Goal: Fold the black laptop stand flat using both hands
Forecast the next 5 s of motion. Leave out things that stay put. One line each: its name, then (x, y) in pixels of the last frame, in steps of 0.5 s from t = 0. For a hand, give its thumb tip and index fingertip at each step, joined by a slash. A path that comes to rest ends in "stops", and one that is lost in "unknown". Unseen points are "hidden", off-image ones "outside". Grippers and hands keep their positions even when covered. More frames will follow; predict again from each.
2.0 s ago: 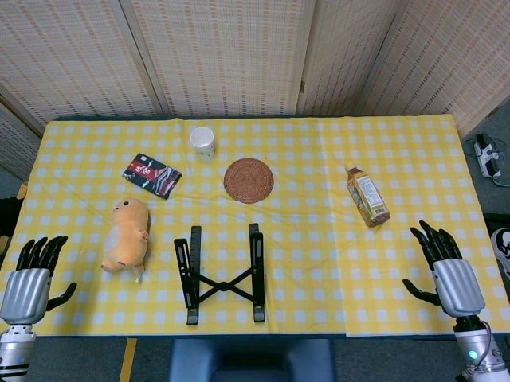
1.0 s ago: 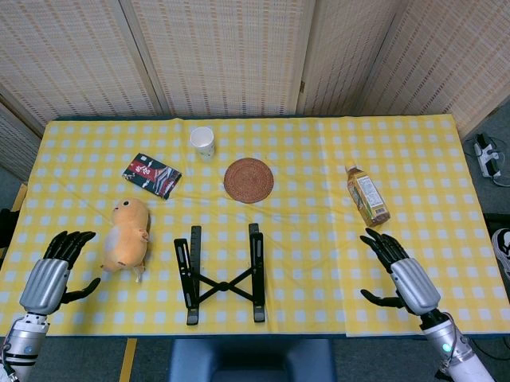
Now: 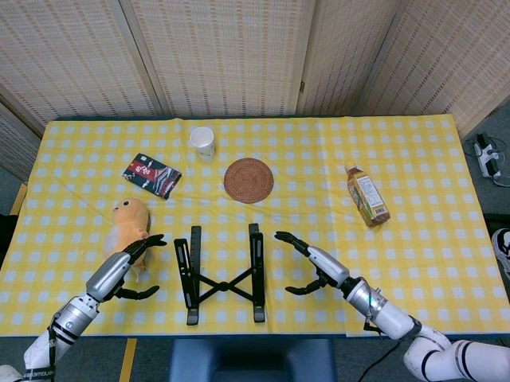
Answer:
left robot hand: (158, 287)/(166, 244) (163, 286)/(171, 244) (163, 303)/(176, 260) (164, 319)/(178, 288) (177, 322)/(185, 302) (184, 320)/(190, 306) (190, 314)/(194, 306) stops
right robot hand: (286, 289)/(276, 236) (264, 283)/(253, 234) (271, 313)/(246, 263) (281, 343)/(248, 290) (281, 347)/(248, 294) (280, 348)/(247, 294) (280, 348)/(247, 294) (280, 347)/(247, 293) (275, 344)/(242, 291) (263, 340)/(231, 291) (262, 337)/(233, 294)

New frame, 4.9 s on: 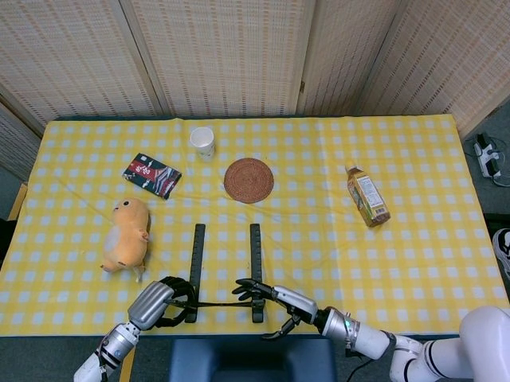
right robot hand: (261, 337)/(233, 292) (263, 340)/(236, 300) (266, 332)/(241, 296) (275, 338)/(251, 293) (269, 331)/(253, 292) (264, 325)/(252, 291) (261, 317)/(247, 285) (260, 305)/(240, 275) (265, 303)/(258, 277) (269, 305)/(263, 278) (266, 308)/(260, 281)

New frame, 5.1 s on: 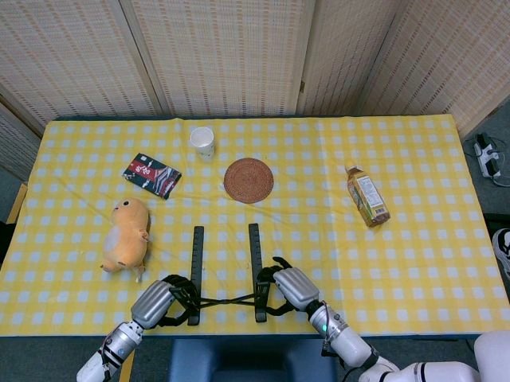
black folding laptop stand: (226, 282) (227, 281) (228, 278) (227, 277) (226, 278) (226, 275) (228, 261) stops
left robot hand: (190, 312)/(195, 306) (191, 311)/(195, 304) (192, 305)/(198, 295) (193, 309)/(206, 287) (192, 311)/(206, 281) (174, 300)/(183, 260) (159, 284)/(165, 244) (167, 275)/(180, 239) (188, 251)/(212, 220) (184, 243)/(210, 208) (176, 241)/(201, 205)
right robot hand: (265, 308)/(259, 282) (263, 308)/(257, 285) (261, 309)/(253, 284) (261, 303)/(243, 272) (257, 308)/(235, 271) (262, 295)/(241, 247) (267, 249)/(259, 209) (271, 255)/(256, 217) (280, 270)/(255, 242) (271, 269)/(246, 245) (268, 265)/(253, 247)

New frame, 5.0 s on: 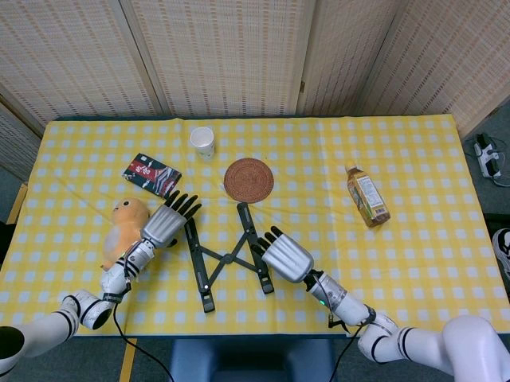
black folding laptop stand: (228, 258) (228, 258) (226, 258) (222, 259) (223, 262) (222, 265) (221, 269) (221, 271) stops
left robot hand: (176, 241)/(201, 205) (181, 243)/(204, 206) (182, 241)/(205, 208) (184, 243)/(206, 210) (187, 246)/(209, 212) (193, 249)/(214, 216) (190, 252)/(211, 216) (173, 252)/(192, 209) (159, 253)/(174, 207) (152, 254)/(166, 208) (149, 255)/(161, 209)
right robot hand: (268, 265)/(253, 247) (260, 269)/(248, 251) (255, 271)/(241, 255) (251, 273)/(237, 258) (249, 275)/(233, 260) (243, 282)/(225, 266) (234, 289)/(214, 275) (222, 295)/(199, 283) (222, 293)/(202, 284) (220, 293)/(200, 287) (217, 294)/(193, 290)

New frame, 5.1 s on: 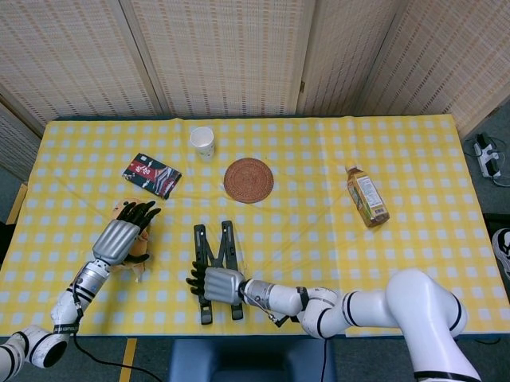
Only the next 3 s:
black folding laptop stand: (218, 272) (216, 272) (220, 272) (226, 273) stops
left robot hand: (148, 255)/(160, 209) (148, 255)/(159, 209) (148, 256)/(159, 210) (148, 255)/(160, 209) (141, 254)/(151, 206) (112, 255)/(113, 204) (88, 274)/(82, 222)
right robot hand: (217, 294)/(191, 290) (215, 294)/(190, 289) (216, 295)/(196, 290) (218, 293)/(199, 286) (236, 285)/(212, 268) (325, 269)/(296, 228) (399, 277)/(392, 224)

